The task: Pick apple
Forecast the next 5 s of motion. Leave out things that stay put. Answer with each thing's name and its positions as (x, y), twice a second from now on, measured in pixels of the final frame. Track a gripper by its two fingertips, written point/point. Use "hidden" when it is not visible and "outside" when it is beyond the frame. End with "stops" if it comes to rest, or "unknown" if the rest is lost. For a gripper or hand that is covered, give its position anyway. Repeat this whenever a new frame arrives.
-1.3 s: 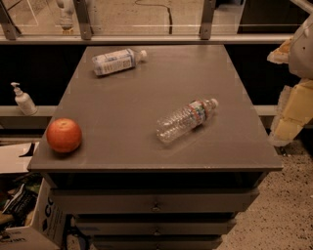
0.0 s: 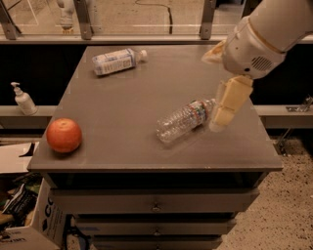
robot gripper: (203, 60)/(215, 129) (170, 66)/(184, 134) (137, 72)/(154, 138) (136, 72)/(153, 138) (123, 70)/(139, 134) (104, 69)/(119, 130) (91, 75)/(105, 134) (84, 87)/(97, 144) (75, 96)/(89, 150) (65, 104)/(79, 155) (56, 113)/(69, 160)

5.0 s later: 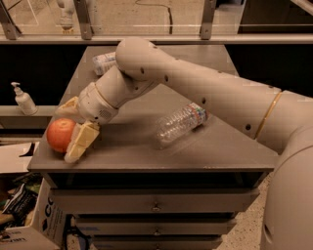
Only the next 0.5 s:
robot gripper: (56, 113)/(69, 160) (57, 117)/(65, 154)

